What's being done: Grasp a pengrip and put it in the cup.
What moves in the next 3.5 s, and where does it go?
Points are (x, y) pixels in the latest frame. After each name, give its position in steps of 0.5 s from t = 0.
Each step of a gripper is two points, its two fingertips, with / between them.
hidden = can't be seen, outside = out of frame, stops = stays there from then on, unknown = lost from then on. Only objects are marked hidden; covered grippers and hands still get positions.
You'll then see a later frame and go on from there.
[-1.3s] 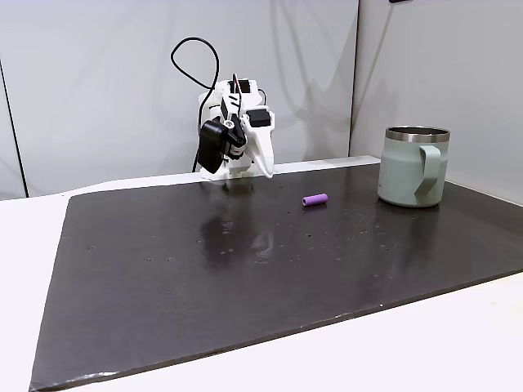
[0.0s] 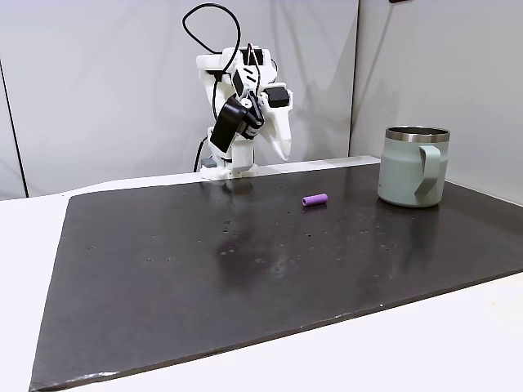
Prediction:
purple pen grip: (315, 199) (315, 199) (315, 199) (313, 198) (320, 183) (353, 132) hidden hidden
white robot gripper: (287, 160)/(284, 158) (302, 174)/(295, 171) (317, 187)/(306, 184) (319, 196)/(310, 191) (322, 186)/(316, 183) (364, 130)/(355, 130) (401, 110)/(381, 120) (438, 91)/(407, 111)

